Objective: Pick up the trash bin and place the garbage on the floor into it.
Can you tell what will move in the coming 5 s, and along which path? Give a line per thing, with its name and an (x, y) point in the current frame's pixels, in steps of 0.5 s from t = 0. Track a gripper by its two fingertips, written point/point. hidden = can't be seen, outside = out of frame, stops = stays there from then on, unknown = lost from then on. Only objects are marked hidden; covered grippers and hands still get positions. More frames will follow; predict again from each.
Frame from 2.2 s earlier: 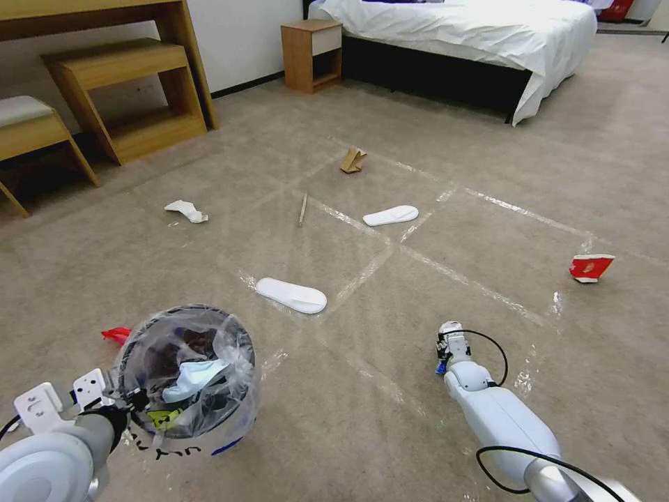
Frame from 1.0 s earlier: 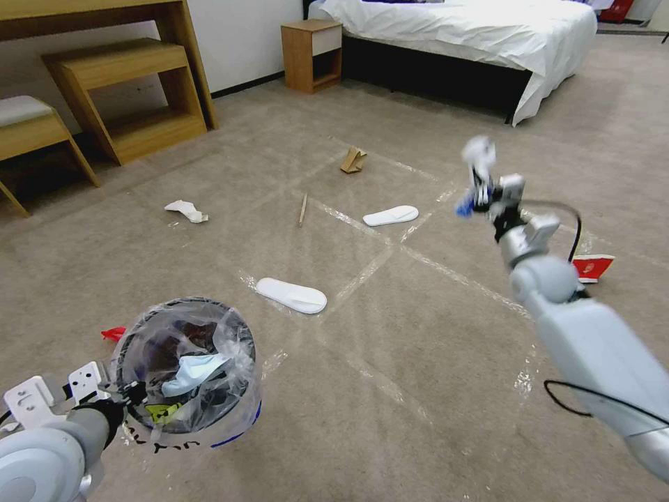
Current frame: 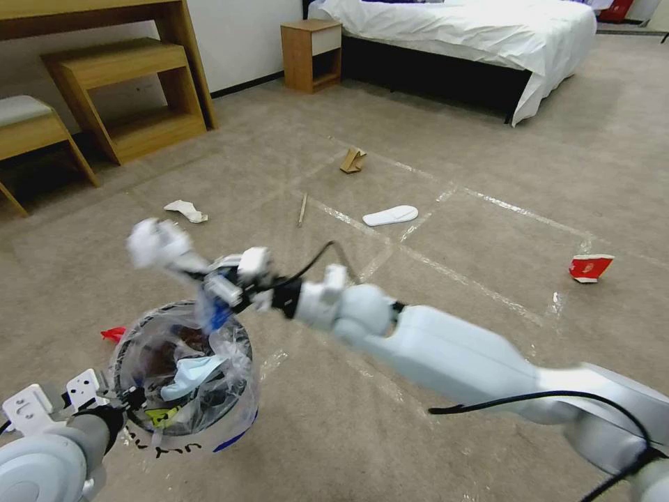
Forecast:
trash bin with clear liner: (184, 376) (183, 376) (183, 376) (183, 376) (182, 376) (181, 377) (180, 378) (178, 379) (169, 380) (135, 385) (105, 394)
white and blue plastic bag: (177, 266) (151, 314) (149, 335) (162, 338) (173, 344) (179, 348) (178, 351) (177, 353) (169, 354) (138, 359) (115, 368)
robot's left gripper: (142, 392)/(142, 391) (141, 392)/(142, 391) (140, 391)/(141, 391) (140, 390)/(140, 390) (138, 390)/(139, 390) (137, 390)/(138, 390) (136, 390)/(136, 390) (135, 393)/(135, 393) (127, 394)/(127, 394) (83, 399)/(84, 399) (50, 407)/(50, 406)
robot's right gripper: (175, 265)/(175, 265) (131, 321)/(130, 322) (140, 330)/(140, 330) (162, 323)/(154, 345) (174, 313)/(158, 368) (172, 309)/(155, 370) (165, 304)/(146, 367) (234, 102)/(191, 151) (451, 123)/(404, 140) (516, 217)/(465, 225) (527, 273)/(473, 277)

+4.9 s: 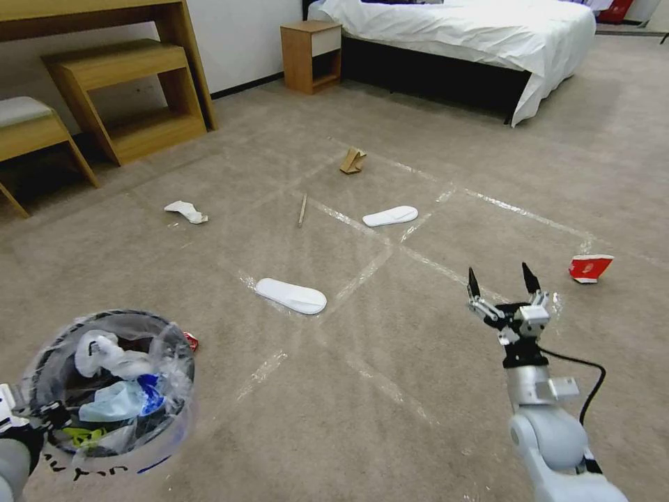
trash bin with clear liner: (109, 392) (89, 401) (87, 403) (98, 397) (111, 391) (119, 386) (117, 386) stops
white and blue plastic bag: (119, 366) (99, 374) (98, 376) (109, 371) (121, 365) (126, 362) (123, 362) stops
white slipper: (291, 296) (291, 296) (291, 296) (291, 296) (291, 300) (290, 309) (288, 324) (286, 342) (283, 363) (281, 387) (280, 416)
robot's left gripper: (60, 405)/(61, 405) (33, 414)/(33, 414) (28, 416)/(28, 415) (47, 413)/(47, 413) (70, 404)/(71, 404) (70, 402)/(71, 401) (66, 403)/(66, 403) stops
robot's right gripper: (524, 264)/(471, 269) (531, 292)/(476, 296) (536, 298)/(480, 301) (532, 302)/(475, 305) (532, 301)/(476, 305) (531, 298)/(475, 302) (525, 298)/(470, 303) (524, 298)/(469, 303) (521, 298)/(466, 303) stops

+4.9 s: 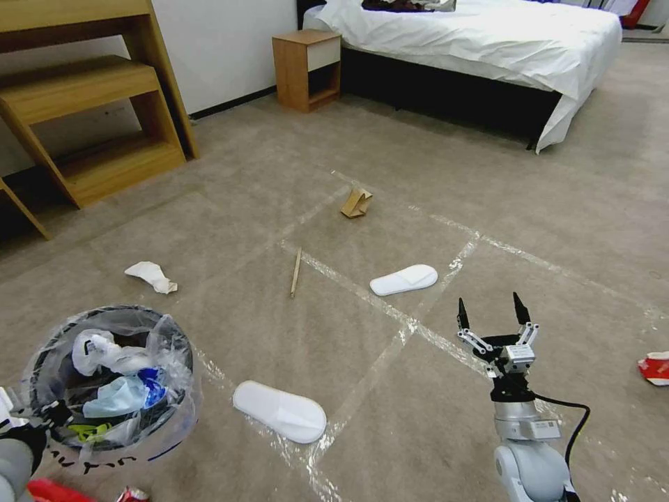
trash bin with clear liner: (112, 388) (112, 388) (120, 387) (122, 379) (118, 384) stops
white slipper: (280, 412) (277, 431) stops
robot's left gripper: (62, 404)/(62, 404) (62, 406)/(63, 406) (69, 402)/(69, 402) (74, 397)/(74, 397) (68, 402)/(68, 402) stops
robot's right gripper: (516, 296)/(462, 301) (518, 290)/(463, 297) (447, 294)/(414, 336) (412, 325)/(396, 373) (356, 346)/(348, 395) (331, 358)/(327, 406) (337, 387)/(334, 436) (344, 396)/(341, 442) (345, 384)/(341, 428) (332, 360)/(323, 400) (310, 364)/(300, 404)

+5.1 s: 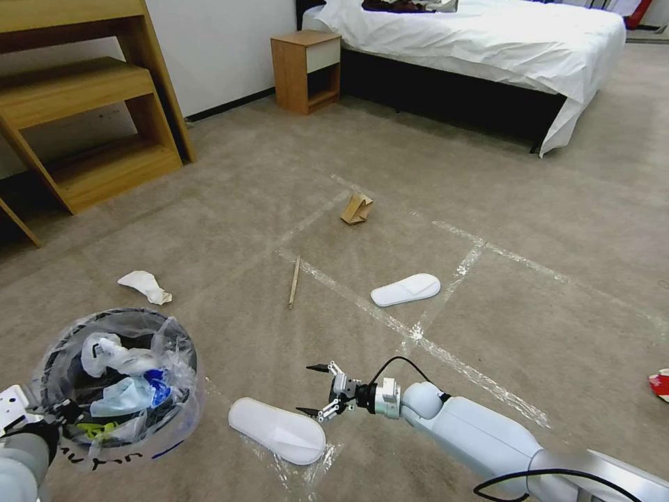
trash bin with clear liner: (119, 388) (120, 391) (121, 393) (121, 393) (122, 393) (123, 393) (125, 392) (125, 390) (127, 390) (131, 392) (133, 393)
white and blue plastic bag: (125, 364) (127, 367) (128, 368) (128, 369) (128, 369) (129, 368) (131, 368) (131, 366) (132, 366) (136, 368) (138, 369)
robot's left gripper: (70, 404)/(70, 404) (72, 407)/(72, 407) (72, 408)/(72, 408) (73, 408)/(73, 408) (73, 409)/(73, 409) (74, 410)/(75, 410) (77, 408)/(78, 408) (77, 407)/(77, 407) (79, 406)/(79, 406) (81, 409)/(81, 409) (84, 411)/(84, 411)
robot's right gripper: (309, 369)/(299, 409) (320, 378)/(312, 419) (315, 388)/(307, 431) (307, 396)/(299, 440) (294, 406)/(286, 452) (283, 400)/(274, 445) (289, 399)/(281, 443) (306, 403)/(298, 446) (301, 405)/(293, 446) (306, 410)/(297, 451) (303, 415)/(294, 457)

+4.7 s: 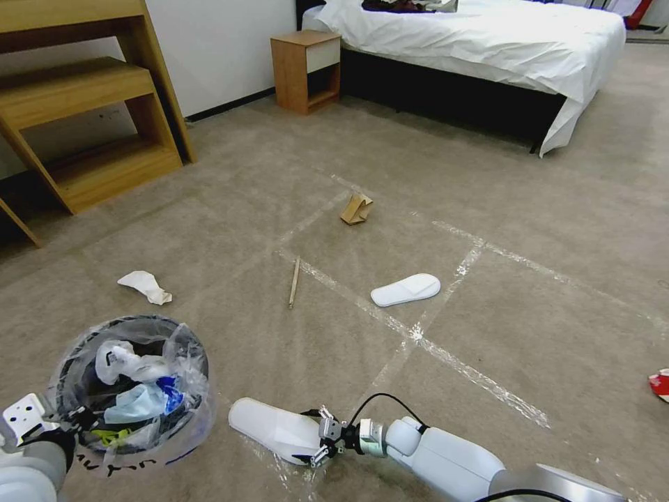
trash bin with clear liner: (133, 393) (133, 393) (132, 391) (131, 389) (132, 387) (132, 385) (132, 384) (138, 390) (152, 396) (151, 394) (153, 389)
white and blue plastic bag: (138, 369) (138, 369) (138, 367) (136, 364) (138, 363) (140, 363) (143, 364) (148, 370) (157, 375) stops
white slipper: (277, 431) (276, 430) (273, 420) (266, 398) (262, 351) (266, 256) (218, 219) (123, 287) (92, 342) (111, 329) (115, 314)
robot's left gripper: (83, 410)/(84, 410) (85, 410)/(85, 409) (85, 409)/(85, 409) (83, 406)/(84, 406) (82, 403)/(83, 403) (80, 399)/(81, 398) (85, 399)/(85, 399) (91, 410)/(92, 409) (102, 415)/(102, 415) (105, 412)/(105, 412) (107, 409)/(107, 409)
robot's right gripper: (304, 413)/(296, 454) (303, 416)/(295, 458) (298, 422)/(292, 449) (295, 422)/(294, 426) (292, 359)/(292, 361) (323, 269)/(322, 271) (272, 236)/(272, 238) (186, 305)/(186, 307) (164, 343)/(163, 345) (172, 338)/(172, 340) (174, 323)/(174, 325)

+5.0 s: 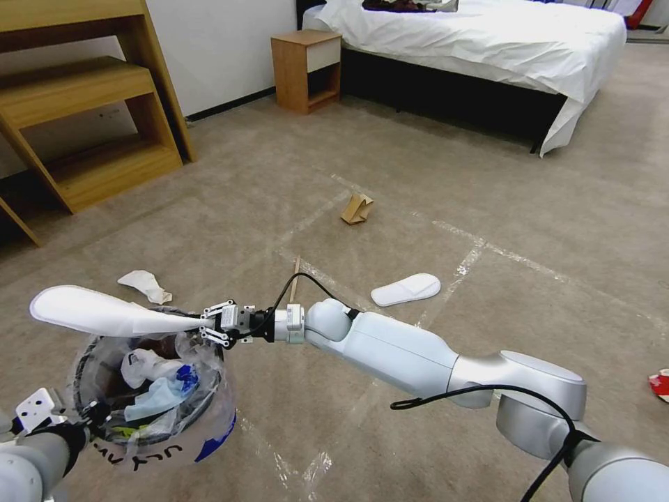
trash bin with clear liner: (153, 389) (155, 391) (156, 394) (155, 398) (156, 394) (157, 393) (155, 394) (153, 394) (152, 394) (144, 396) (137, 395)
white and blue plastic bag: (159, 371) (160, 375) (161, 379) (161, 381) (161, 378) (161, 376) (160, 377) (158, 377) (157, 378) (151, 379) (145, 378)
white slipper: (115, 314) (97, 334) (79, 354) (82, 360) (79, 350) (64, 336) (68, 341) (78, 351) (88, 361) (84, 362) (79, 359)
robot's left gripper: (107, 409)/(107, 409) (110, 412)/(110, 411) (110, 414)/(110, 414) (109, 414)/(109, 414) (110, 414)/(110, 413) (110, 413)/(111, 413) (109, 414)/(109, 414) (107, 414)/(107, 414) (105, 414)/(105, 414) (100, 416)/(101, 416) (90, 412)/(90, 412)
robot's right gripper: (174, 323)/(174, 325) (159, 327)/(159, 329) (143, 357)/(142, 359) (150, 365)/(150, 367) (145, 356)/(145, 358) (129, 333)/(125, 358) (138, 319)/(130, 379) (144, 316)/(136, 378) (138, 261)/(125, 325) (180, 175)/(153, 231) (298, 151)/(261, 183)

